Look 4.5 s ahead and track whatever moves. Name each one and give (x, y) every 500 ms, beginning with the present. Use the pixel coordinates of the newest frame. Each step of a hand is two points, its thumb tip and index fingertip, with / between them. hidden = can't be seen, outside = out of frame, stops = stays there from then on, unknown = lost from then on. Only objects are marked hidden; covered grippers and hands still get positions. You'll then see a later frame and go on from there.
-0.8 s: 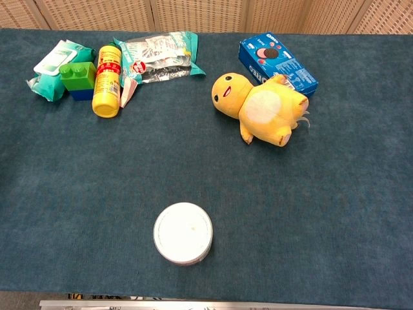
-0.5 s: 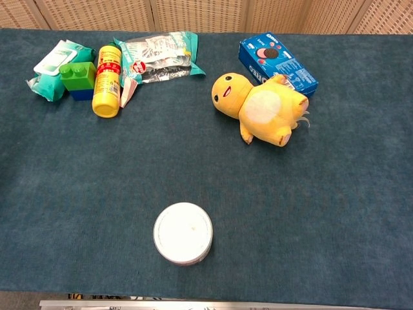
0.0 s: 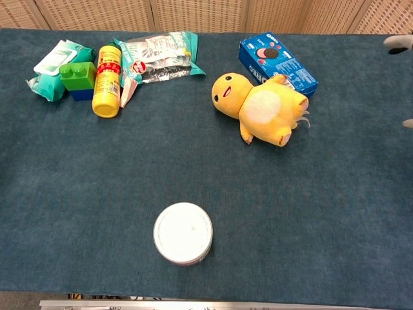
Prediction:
five-fingered robot hand: (403, 123)/(385, 43) (335, 137)/(309, 68) (277, 149)/(244, 92) (263, 157)/(230, 105) (275, 156)/(243, 104) (273, 160)/(239, 109) (280, 157)/(247, 104) (273, 161)/(239, 108) (280, 157)/(248, 104) (288, 140)/(260, 77)

